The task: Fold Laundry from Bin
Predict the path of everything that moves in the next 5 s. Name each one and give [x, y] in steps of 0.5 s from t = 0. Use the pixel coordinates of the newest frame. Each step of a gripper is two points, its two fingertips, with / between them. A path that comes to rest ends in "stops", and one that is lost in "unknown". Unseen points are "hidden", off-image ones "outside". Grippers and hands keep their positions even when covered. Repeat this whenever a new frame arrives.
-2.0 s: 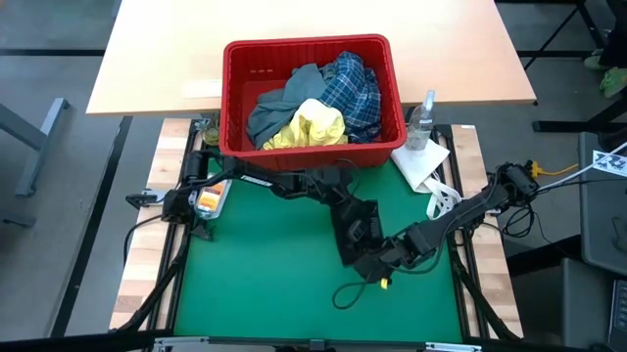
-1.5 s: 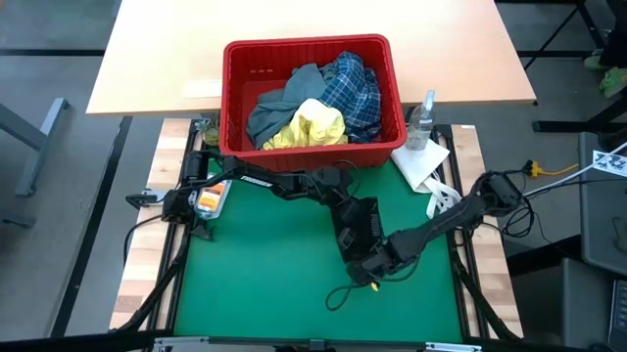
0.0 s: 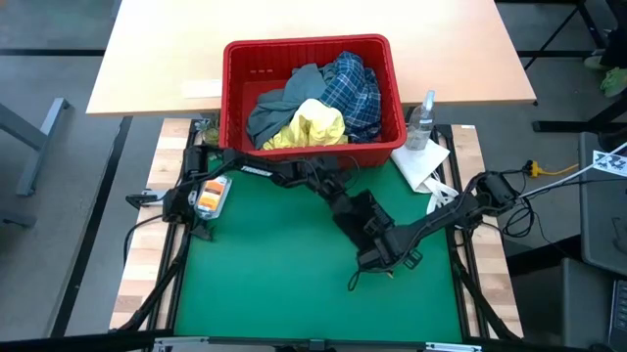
black cloth: [365, 225] [373, 230] [376, 232] [376, 232] [376, 232] [376, 232] [376, 232] [376, 233] stops
left gripper: [337, 205]/[341, 202] [336, 210]/[347, 202] [345, 223]/[354, 209] [351, 230]/[357, 214] [351, 230]/[356, 216] [351, 230]/[354, 222] [351, 230]/[353, 226] [351, 232]/[353, 228] [351, 233]/[353, 229] [351, 236]/[353, 232] [352, 238]/[353, 234]
right gripper: [368, 243]/[371, 241] [381, 252]/[384, 249] [384, 254]/[388, 250] [382, 253]/[388, 247] [374, 249]/[382, 236] [363, 237]/[367, 222] [364, 225]/[367, 211] [364, 220]/[367, 207] [356, 218]/[358, 210] stops

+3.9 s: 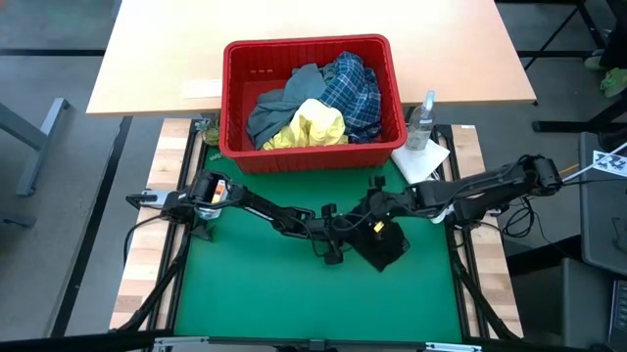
right gripper: [356, 218]/[358, 210] [356, 219]/[358, 211] [356, 219]/[358, 211] [355, 223]/[357, 212] [358, 243]/[364, 230] [371, 248]/[379, 236] [383, 245]/[387, 236] [384, 244]/[387, 239] [376, 247]/[379, 243] stops

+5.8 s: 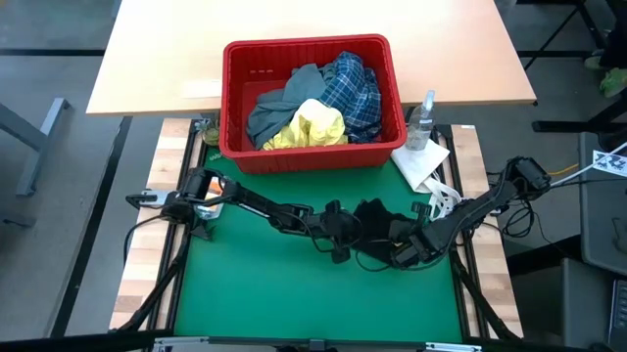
left gripper: [359, 235]/[359, 223] [361, 229]/[362, 213] [367, 221]/[369, 205] [369, 219]/[372, 206] [370, 216]/[374, 207] [371, 212]/[374, 207] [371, 212]/[374, 208] [374, 208]/[377, 204] [377, 203]/[380, 199] stops

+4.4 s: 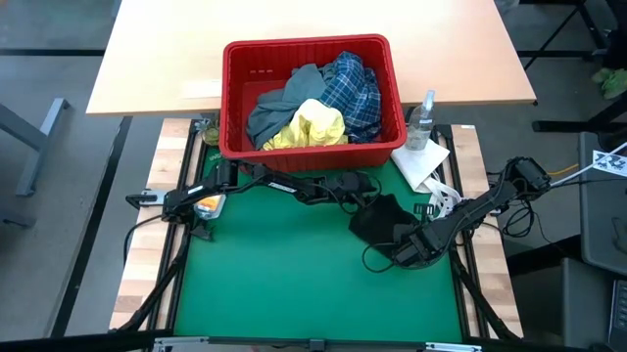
left gripper: [378, 202]/[381, 198] [376, 200]/[379, 196] [375, 197]/[378, 193] [374, 198]/[377, 194] [374, 202]/[377, 196] [373, 209]/[378, 200] [371, 215]/[377, 203] [369, 216]/[373, 204] [367, 222]/[370, 210] [365, 228]/[367, 215] [363, 235]/[364, 220]
right gripper: [396, 241]/[399, 237] [394, 239]/[396, 235] [391, 238]/[394, 234] [391, 238]/[394, 234] [391, 240]/[394, 236] [388, 242]/[391, 238] [386, 244]/[389, 240] [386, 246]/[389, 242] [389, 251]/[393, 246] [393, 255]/[397, 250] [396, 259]/[401, 253]

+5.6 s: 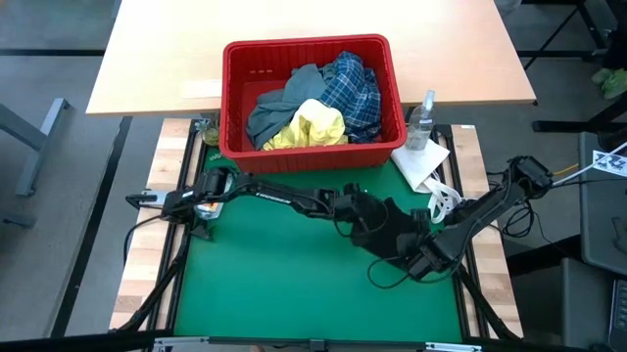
yellow towel: [309, 127] [309, 127] [309, 127] [309, 127] [309, 127] [309, 127] [309, 124] [321, 104] [327, 108] [331, 140] [331, 148]
left gripper: [373, 224]/[376, 209] [370, 206]/[371, 190] [363, 185]/[361, 169] [351, 159]/[345, 142] [321, 120]/[311, 105] [315, 117]/[309, 108] [316, 105]/[312, 99] [316, 74]/[314, 71] [316, 75]/[315, 73] [319, 106]/[318, 103] [320, 115]/[319, 111]
right gripper: [400, 254]/[405, 245] [401, 253]/[406, 244] [400, 253]/[405, 243] [396, 250]/[401, 239] [377, 237]/[382, 224] [362, 227]/[367, 213] [360, 225]/[365, 211] [365, 204]/[370, 187] [386, 163]/[390, 144] [385, 161]/[388, 142] [368, 172]/[373, 152]

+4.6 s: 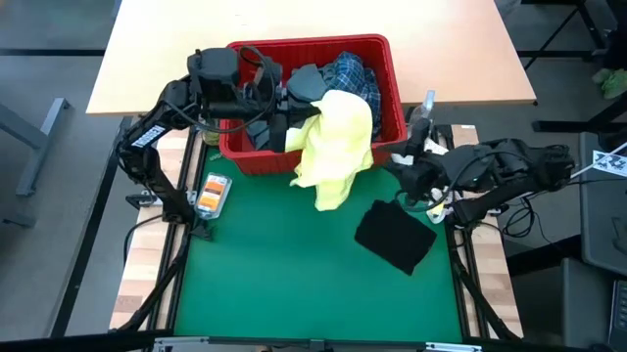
yellow towel: [333, 147] [330, 149] [329, 149] [328, 149] [330, 150] [346, 150] [364, 152] [372, 156] stops
left gripper: [320, 112]/[319, 109] [320, 115]/[319, 111] [320, 115]/[319, 111] [320, 115]/[319, 111] [321, 112]/[319, 106] [321, 103]/[317, 87] [317, 133]/[316, 114] [318, 173]/[320, 152] [322, 205]/[322, 185] [319, 212]/[313, 193] [315, 204]/[304, 187]
right gripper: [381, 166]/[384, 147] [364, 173]/[370, 154] [359, 173]/[363, 154] [354, 170]/[357, 160] [358, 159]/[360, 156] [395, 117]/[397, 114] [423, 98]/[424, 95] [434, 90]/[435, 87] [433, 91]/[434, 88] stops

